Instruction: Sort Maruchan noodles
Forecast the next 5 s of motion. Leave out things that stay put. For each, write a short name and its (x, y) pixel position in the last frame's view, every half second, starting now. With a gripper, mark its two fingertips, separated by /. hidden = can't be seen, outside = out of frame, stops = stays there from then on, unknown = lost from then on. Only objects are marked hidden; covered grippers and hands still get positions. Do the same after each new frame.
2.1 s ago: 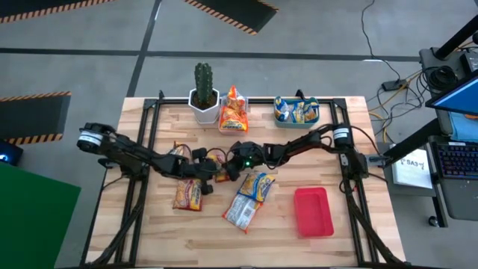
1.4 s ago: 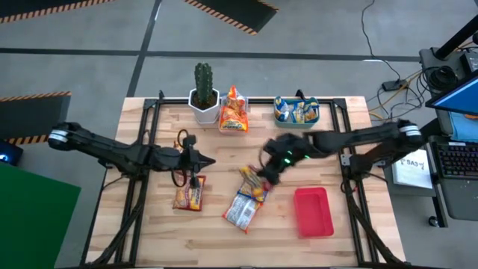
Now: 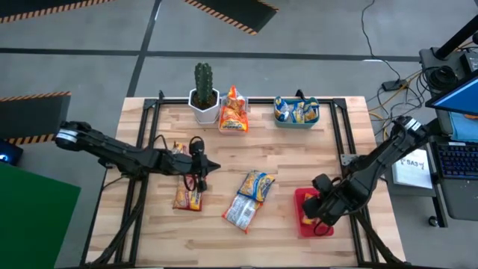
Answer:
robot's left gripper: (220, 166)/(220, 166) (220, 166)/(220, 166) (220, 166)/(220, 166) (221, 166)/(221, 166) (222, 165)/(222, 165) (223, 165)/(223, 165) (227, 167)/(227, 167) (234, 175)/(234, 176) (242, 180)/(242, 190) (245, 183)/(245, 194) (245, 183)/(245, 194)
robot's right gripper: (313, 206)/(318, 203) (315, 199)/(321, 195) (316, 229)/(321, 224) (320, 227)/(324, 222) (312, 218)/(316, 213) (306, 212)/(310, 207) (279, 181)/(281, 174) (262, 161)/(263, 154) (275, 157)/(276, 149) (280, 152)/(281, 144) (281, 152)/(282, 144)

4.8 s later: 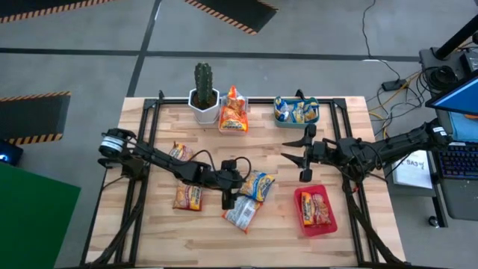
blue noodle packet: (256, 186) (257, 186) (257, 186) (258, 186) (258, 185) (259, 184) (259, 185) (258, 186) (261, 182) (272, 153) (287, 114)
robot's left gripper: (245, 183)/(245, 194) (246, 184)/(246, 195) (250, 189)/(249, 199) (249, 191)/(248, 193) (252, 190)/(252, 190) (255, 185)/(255, 185) (256, 184)/(256, 184) (256, 184)/(256, 184) (249, 180)/(248, 186) (235, 163)/(233, 170) (226, 155)/(226, 162)
robot's right gripper: (281, 152)/(282, 144) (281, 152)/(282, 144) (280, 153)/(281, 145) (277, 158)/(277, 151) (272, 180)/(272, 172) (272, 186)/(272, 175) (270, 194)/(271, 181) (262, 191)/(262, 181) (264, 187)/(264, 187) (282, 148)/(282, 148) (305, 101)/(305, 101)

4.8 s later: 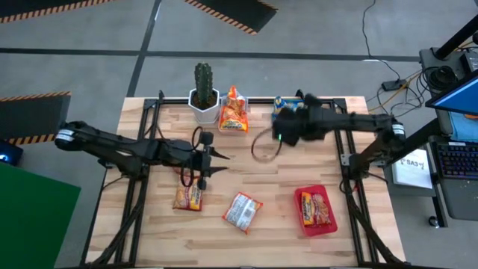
blue noodle packet: (286, 117) (288, 109) (290, 108) (292, 111) stops
robot's left gripper: (229, 160)/(228, 167) (220, 150)/(219, 158) (217, 150)/(217, 157) (218, 150)/(218, 158) (219, 151)/(219, 158) (219, 151)/(219, 158) (219, 150)/(219, 158) (219, 150)/(219, 158) (204, 154)/(207, 159) (177, 156)/(182, 160) (209, 160)/(212, 164)
robot's right gripper: (295, 116)/(295, 116) (309, 96)/(309, 96) (302, 102)/(302, 102) (295, 111)/(299, 109) (282, 108)/(287, 105) (289, 101)/(289, 101) (286, 111)/(286, 111) (286, 107)/(286, 107) (279, 133)/(279, 133) (275, 142)/(275, 142) (275, 142)/(275, 142)

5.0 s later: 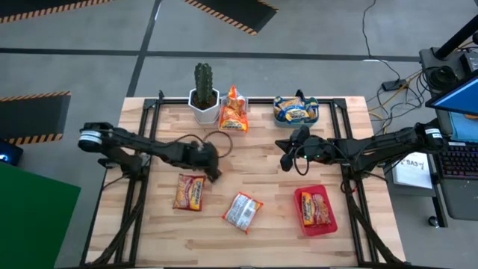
red and yellow noodle packet: hidden (270, 175) (270, 175) (270, 175) (269, 175) (269, 175) (269, 175) (268, 176) (267, 176) (282, 182) (323, 203)
robot's left gripper: (209, 160)/(212, 164) (234, 182)/(233, 187) (247, 185)/(247, 189) (254, 181)/(254, 185) (259, 180)/(259, 184) (258, 177)/(259, 181) (257, 177)/(258, 181) (257, 177)/(258, 181) (257, 177)/(258, 181) (251, 173)/(251, 177) (246, 174)/(246, 178)
robot's right gripper: (275, 142)/(275, 142) (280, 151)/(280, 151) (291, 167)/(296, 164) (282, 171)/(290, 164) (281, 172)/(289, 164) (280, 171)/(288, 164) (275, 170)/(282, 164) (265, 177)/(270, 170) (265, 175)/(266, 173) (269, 172)/(270, 172) (317, 200)/(317, 199)

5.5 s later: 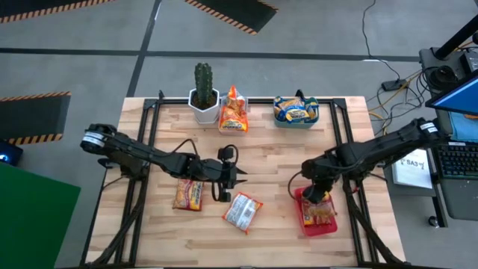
robot's left gripper: (246, 174)/(246, 179) (246, 174)/(246, 179) (245, 175)/(244, 179) (241, 160)/(242, 165) (240, 161)/(240, 165) (240, 161)/(240, 165) (240, 160)/(240, 165) (239, 161)/(240, 166) (240, 170)/(240, 175) (228, 195)/(227, 199) (236, 206)/(235, 211)
robot's right gripper: (314, 201)/(314, 201) (309, 203)/(311, 201) (318, 198)/(323, 192) (326, 186)/(327, 184) (326, 197)/(326, 197) (316, 194)/(316, 194) (318, 196)/(318, 196) (322, 205)/(322, 205) (317, 201)/(317, 200) (286, 187)/(286, 187) (257, 186)/(257, 186)

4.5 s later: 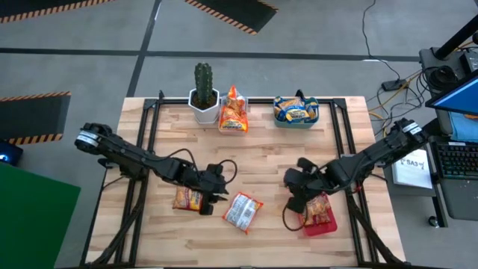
orange and white noodle packet: (242, 212) (242, 211) (243, 211) (241, 196) (239, 187) stops
robot's left gripper: (228, 195)/(227, 199) (236, 206)/(235, 211) (241, 211)/(240, 215) (239, 191)/(238, 195) (229, 188)/(229, 192) (227, 192)/(226, 196) (226, 193)/(226, 197) (225, 187)/(225, 191) (228, 189)/(228, 193) stops
robot's right gripper: (286, 187)/(286, 187) (257, 186)/(257, 186) (249, 177)/(249, 177) (250, 173)/(250, 173) (257, 165)/(259, 161) (259, 170)/(267, 163) (247, 177)/(255, 170) (240, 181)/(246, 174) (238, 181)/(244, 174) (238, 181)/(242, 176) (239, 180)/(240, 178)

